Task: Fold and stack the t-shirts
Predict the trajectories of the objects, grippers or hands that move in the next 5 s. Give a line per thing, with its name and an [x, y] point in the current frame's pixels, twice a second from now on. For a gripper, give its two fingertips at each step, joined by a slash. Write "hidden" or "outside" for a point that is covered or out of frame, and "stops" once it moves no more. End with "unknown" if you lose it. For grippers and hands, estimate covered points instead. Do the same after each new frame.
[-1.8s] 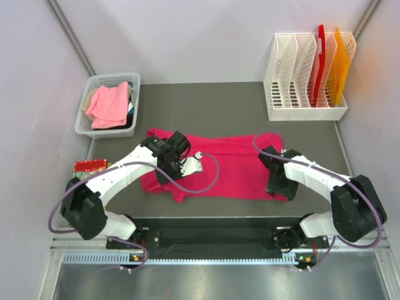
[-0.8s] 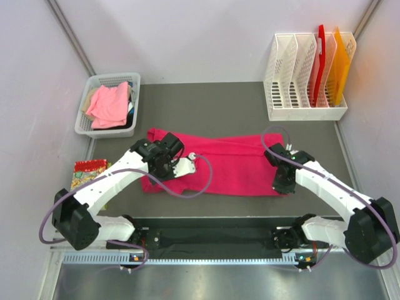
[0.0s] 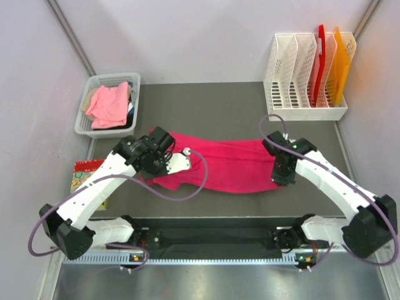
robot's left gripper: [150, 174]/[150, 174] [149, 155]/[149, 155] [159, 142]/[159, 142] [158, 141]/[158, 141] [153, 132]/[154, 134] [157, 139]/[158, 144] [146, 176]/[147, 181] [138, 173]/[139, 176] [140, 149]/[142, 152] [155, 177]/[156, 180] [154, 168]/[155, 170]
robot's right gripper: [280, 184]/[281, 184] [281, 167]/[281, 167] [281, 161]/[282, 161] [276, 153]/[283, 154] [271, 151]/[282, 153] [262, 165]/[272, 166] [263, 154]/[272, 155] [266, 153]/[276, 154] [271, 153]/[281, 154] [268, 155]/[278, 158] [266, 162]/[276, 164]

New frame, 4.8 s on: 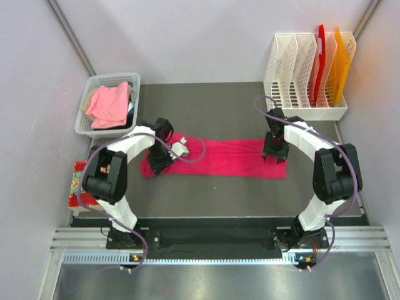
red t-shirt: [212, 157] [212, 157] [211, 156] [212, 157] [212, 157] [212, 157] [211, 157] [224, 158] [226, 157] [215, 156] [209, 156]
robot's left gripper: [156, 173]/[157, 176] [150, 168]/[151, 171] [139, 162]/[140, 163] [151, 143]/[152, 145] [163, 157]/[164, 159] [161, 156]/[162, 158] [161, 155]/[161, 157] [159, 155]/[160, 157] [157, 154]/[158, 157] [153, 158]/[154, 160] [151, 159]/[152, 161]
robot's right gripper: [266, 160]/[277, 163] [266, 163]/[276, 165] [267, 163]/[276, 165] [271, 156]/[286, 159] [276, 155]/[292, 160] [275, 156]/[286, 161] [271, 160]/[274, 162] [291, 162]/[292, 162] [281, 154]/[282, 154] [254, 151]/[254, 151] [233, 156]/[235, 155]

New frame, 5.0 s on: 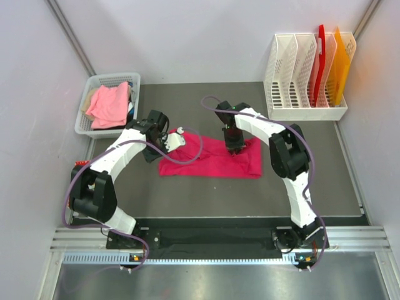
robot's right gripper: [233, 156]/[235, 155] [232, 147]/[233, 147] [229, 147]/[230, 147] [214, 158]/[228, 155] [220, 151]/[234, 148] [232, 148]/[246, 147] [231, 151]/[244, 150] [232, 150]/[244, 149] [230, 147]/[241, 147] [230, 146]/[235, 146] [220, 130]/[222, 130]

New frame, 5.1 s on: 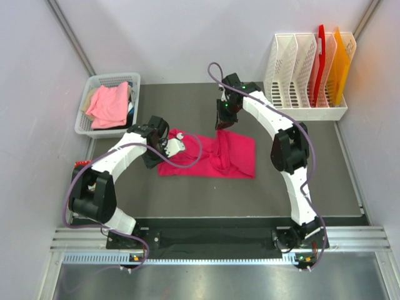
robot's left gripper: [151, 166]/[152, 168] [153, 165]/[154, 167] [196, 158]/[197, 161] [221, 160]/[222, 163] [228, 168]/[229, 170] [223, 176]/[223, 176] [210, 173]/[210, 173] [208, 173]/[208, 174] [187, 156]/[198, 170] [175, 143]/[185, 154] [169, 144]/[179, 154]
robot's right gripper: [216, 129]/[218, 130] [212, 142]/[222, 143] [242, 146]/[253, 148] [241, 161]/[251, 162] [244, 162]/[253, 163] [244, 162]/[253, 163] [244, 162]/[253, 163] [244, 163]/[253, 164] [247, 153]/[259, 154] [249, 156]/[259, 158] [243, 161]/[247, 163]

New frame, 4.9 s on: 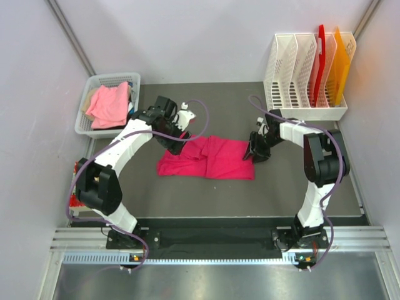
red t-shirt: [207, 157] [217, 156] [234, 155] [237, 151] [228, 153] [222, 155] [217, 157] stops
robot's left gripper: [169, 144]/[180, 154] [167, 144]/[178, 155] [166, 146]/[177, 156] [162, 147]/[173, 158] [154, 151]/[165, 163] [151, 155]/[162, 167] [151, 155]/[161, 168] [151, 156]/[162, 168] [171, 163]/[180, 176] [189, 165]/[200, 179] [196, 164]/[205, 173]
robot's right gripper: [243, 160]/[250, 163] [246, 163]/[247, 163] [278, 157]/[279, 157] [269, 136]/[270, 137] [231, 144]/[231, 144] [214, 147]/[215, 147] [202, 160]/[206, 159] [195, 157]/[207, 156] [221, 151]/[231, 152] [219, 153]/[227, 154] [220, 153]/[226, 154]

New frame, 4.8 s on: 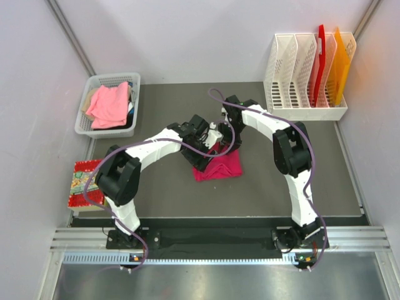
robot's left gripper: [195, 162]/[204, 171] [198, 172]/[198, 172] [178, 147]/[192, 157] [184, 143]/[198, 150] [187, 145]/[190, 146] [189, 151]/[193, 151] [194, 146]/[194, 146] [192, 142]/[192, 142] [177, 131]/[191, 137] [221, 154]/[230, 166] [206, 164]/[216, 174]
robot's right gripper: [219, 153]/[226, 154] [220, 154]/[226, 154] [220, 155]/[226, 156] [220, 156]/[226, 156] [220, 156]/[227, 157] [220, 156]/[227, 157] [220, 157]/[227, 157] [219, 153]/[228, 154] [229, 129]/[238, 131] [229, 140]/[237, 141] [232, 149]/[240, 151]

